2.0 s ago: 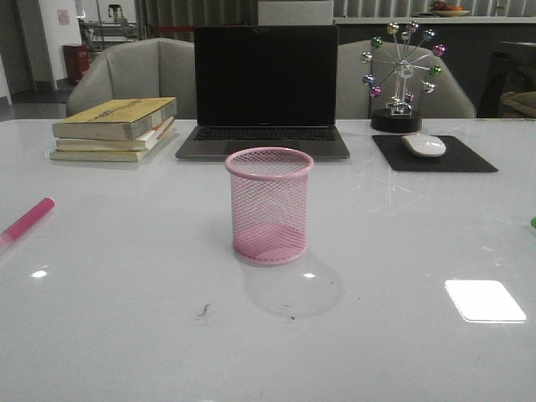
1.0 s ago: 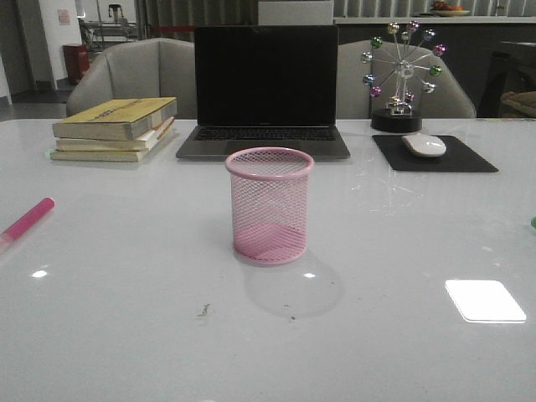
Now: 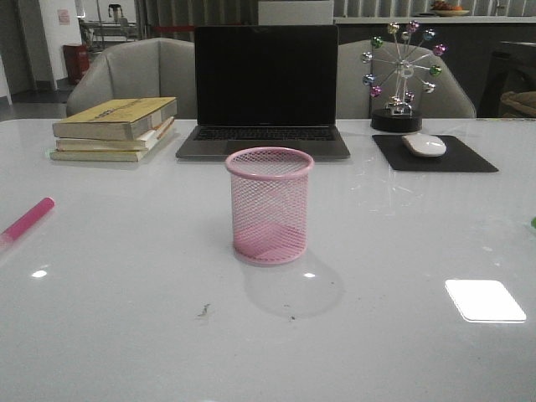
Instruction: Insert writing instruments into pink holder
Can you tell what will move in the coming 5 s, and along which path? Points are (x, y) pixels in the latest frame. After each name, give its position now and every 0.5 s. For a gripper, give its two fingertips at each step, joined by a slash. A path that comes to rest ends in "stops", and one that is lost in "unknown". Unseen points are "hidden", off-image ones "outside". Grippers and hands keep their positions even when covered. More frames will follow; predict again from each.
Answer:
green marker: (534, 223) (534, 223) (534, 223) (534, 223) (534, 223) hidden hidden (534, 147) (461, 96) (319, 60) (271, 113)
robot's right gripper: outside outside outside outside outside outside outside outside (460, 46)/(488, 46) outside (256, 88)/(280, 86)

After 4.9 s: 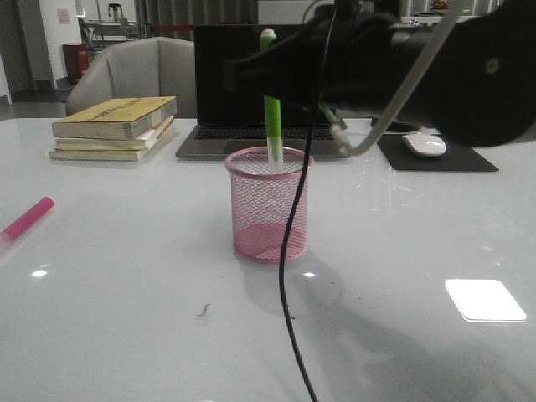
green marker: (272, 102) (264, 164) (260, 188) stops
robot's left gripper: outside outside outside outside outside outside outside outside outside/(30, 188) (32, 217)/(75, 216) (42, 218)/(64, 218)
robot's right gripper: (257, 71)/(283, 70) (240, 110)/(277, 105) (245, 77)/(285, 74) (355, 59)/(400, 51) outside outside stops

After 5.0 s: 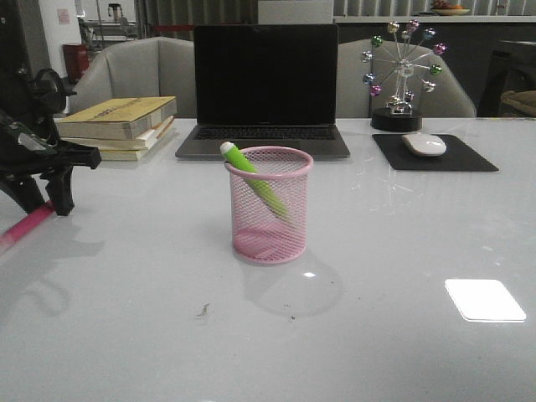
pink marker: (23, 227) (13, 191) (23, 102) (148, 99) (273, 96) (294, 136) (280, 184) (278, 192) stops
robot's left gripper: (41, 218)/(66, 218) (37, 184)/(54, 184) (44, 66)/(63, 66) outside (304, 39)/(324, 37) (303, 73)/(335, 73) (291, 50)/(328, 49) outside outside outside outside

